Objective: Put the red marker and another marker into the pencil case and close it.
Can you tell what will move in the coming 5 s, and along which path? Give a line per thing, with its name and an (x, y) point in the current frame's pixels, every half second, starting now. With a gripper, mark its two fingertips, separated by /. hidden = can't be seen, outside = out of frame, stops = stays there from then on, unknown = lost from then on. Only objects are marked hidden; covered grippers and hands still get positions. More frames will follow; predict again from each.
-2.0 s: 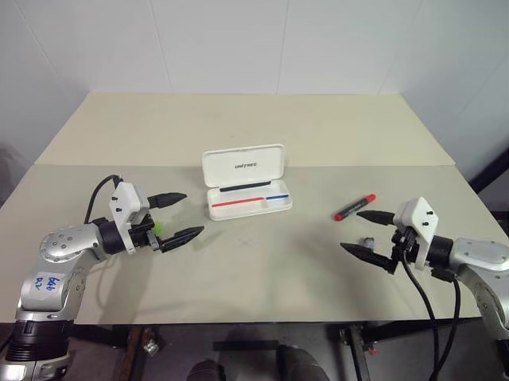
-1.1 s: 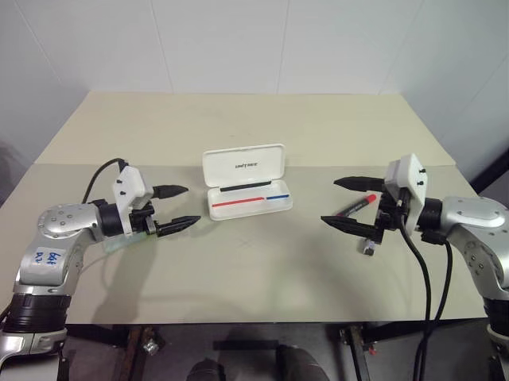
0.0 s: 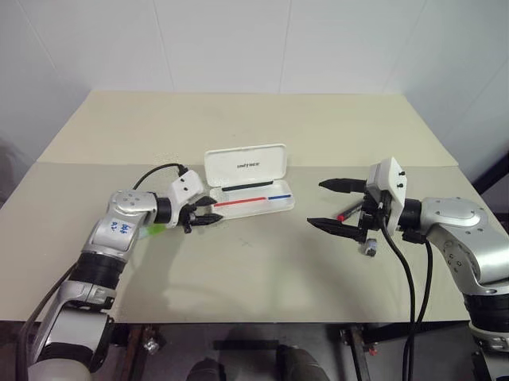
white pencil case: (247, 183) (247, 183) (248, 181) (249, 183) (260, 198) (261, 212) (262, 225) (263, 225) (262, 225) (260, 226) (254, 226)
pale blue marker with green cap: (133, 238) (133, 238) hidden hidden hidden hidden (133, 238) (133, 238) (133, 238) (131, 239) (121, 242)
left gripper: (217, 202)/(224, 217) (231, 208)/(235, 223) (235, 207)/(238, 216) (236, 212)/(238, 219) (241, 229)/(243, 236) (240, 243)/(242, 251) (239, 258)/(240, 265) (246, 250)/(247, 269) (245, 223)/(247, 263) (219, 184)/(223, 228) (205, 181)/(210, 223)
right gripper: (318, 183)/(307, 219) (318, 185)/(305, 220) (322, 182)/(308, 215) (324, 184)/(310, 218) (330, 189)/(317, 223) (336, 192)/(321, 225) (341, 195)/(326, 228) (340, 194)/(325, 226) (338, 193)/(325, 221) (336, 196)/(332, 200) (340, 186)/(336, 193)

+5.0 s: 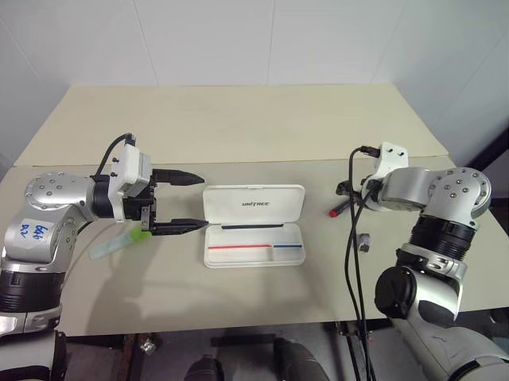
white pencil case: (254, 226) (250, 226) (247, 226) (242, 226) (239, 226) (244, 226) (250, 226) stops
black marker with red cap: (348, 203) (344, 202) (341, 202) (337, 202) (343, 190) (357, 156) (340, 172) (294, 223) (250, 229) (242, 230) (243, 240)
pale blue marker with green cap: (120, 242) (116, 244) (113, 246) (107, 250) (105, 252) (110, 249) (117, 243) stops
small grey eraser: (363, 242) (359, 240) (355, 238) (349, 235) (347, 235) (352, 237) (358, 240) (356, 240) (356, 240) hidden hidden
left gripper: (204, 181)/(209, 223) (208, 190)/(211, 233) (209, 194)/(213, 238) (209, 195)/(213, 240) (210, 195)/(215, 240) (213, 195)/(216, 240) (204, 203)/(208, 246) (178, 219)/(185, 261) (173, 227)/(182, 270) (176, 225)/(185, 266) (176, 223)/(185, 264)
right gripper: (340, 186)/(336, 193) (341, 181)/(334, 189) (335, 190)/(324, 197) (335, 196)/(323, 204) (345, 192)/(335, 195) (361, 165)/(352, 168) (347, 177)/(341, 187) (303, 218)/(303, 232) (259, 223)/(260, 236) (248, 224)/(250, 236) (244, 212)/(250, 247)

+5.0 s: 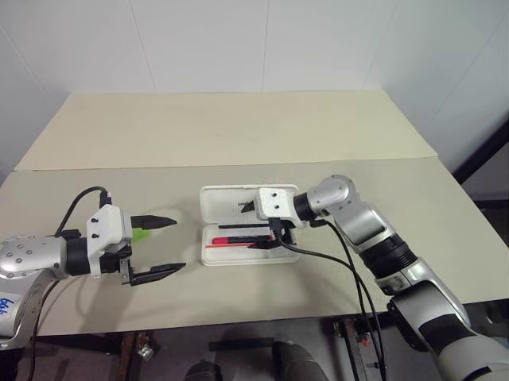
white pencil case: (250, 225) (253, 225) (253, 225) (254, 225) (256, 225) (256, 225) stops
pale blue marker with green cap: (118, 242) (122, 240) (122, 240) (125, 239) (126, 239) (139, 238) (161, 237) (183, 237) (219, 240) (237, 245) (242, 248)
left gripper: (177, 222)/(186, 264) (153, 228)/(166, 266) (103, 239)/(119, 272) (99, 230)/(113, 261) (115, 232)/(125, 260) (129, 232)/(136, 253) (151, 232)/(155, 250) (173, 231)/(175, 247) (210, 234)/(211, 250) (228, 237)/(230, 253) (233, 240)/(235, 256)
right gripper: (241, 212)/(247, 247) (281, 214)/(286, 252) (306, 198)/(309, 238) (302, 196)/(302, 236) (298, 195)/(295, 234) (299, 199)/(296, 238) (305, 203)/(301, 241) (310, 207)/(306, 244) (316, 211)/(310, 247) stops

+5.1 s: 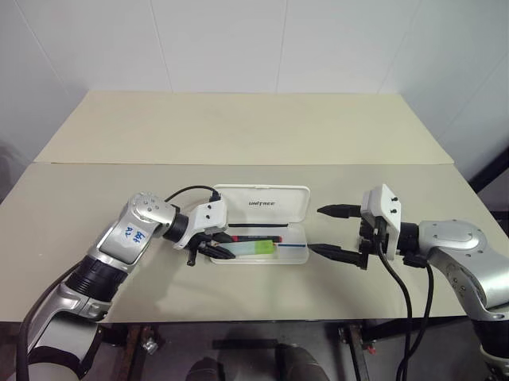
small grey eraser: hidden hidden hidden hidden (365, 244) (360, 244) (354, 242) (345, 227) (325, 208) (303, 220) (288, 245)
left gripper: (234, 240)/(235, 256) (242, 229)/(242, 266) (234, 219)/(233, 256) (221, 213)/(219, 251) (211, 208)/(208, 249) (211, 211)/(208, 253) (208, 211)/(205, 254) (205, 211)/(203, 253) (200, 211)/(199, 253) (197, 215)/(197, 257) (195, 220)/(195, 262)
right gripper: (317, 210)/(307, 245) (315, 209)/(305, 243) (328, 217)/(319, 241) (343, 227)/(338, 240) (353, 237)/(350, 241) (349, 240)/(347, 246) (351, 240)/(350, 247) (343, 226)/(341, 233) (327, 206)/(323, 214) (306, 217)/(302, 226) (289, 240)/(287, 250)

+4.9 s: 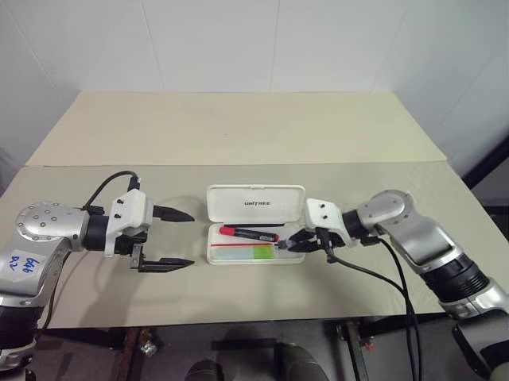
white pencil case: (255, 225) (255, 225) (255, 225) (255, 225) (256, 225) (257, 225) (258, 225) (261, 227) (261, 235) (261, 243) (261, 244)
small grey eraser: (287, 244) (290, 249) (292, 256) (292, 256) (292, 256) (292, 256) (294, 256) (296, 256) (296, 256) hidden hidden
left gripper: (195, 220)/(195, 262) (194, 219)/(195, 261) (190, 216)/(192, 258) (181, 210)/(184, 251) (171, 206)/(176, 241) (173, 207)/(175, 219) (184, 194)/(185, 197) (206, 186)/(207, 190) (223, 202)/(223, 206) (237, 242)/(237, 245) (234, 236)/(235, 242)
right gripper: (289, 240)/(287, 249) (288, 240)/(288, 254) (295, 228)/(297, 255) (320, 210)/(321, 244) (331, 201)/(333, 242) (329, 202)/(329, 243) (322, 202)/(321, 242) (315, 199)/(313, 238) (314, 199)/(310, 237) (313, 206)/(308, 244) (312, 205)/(305, 243)

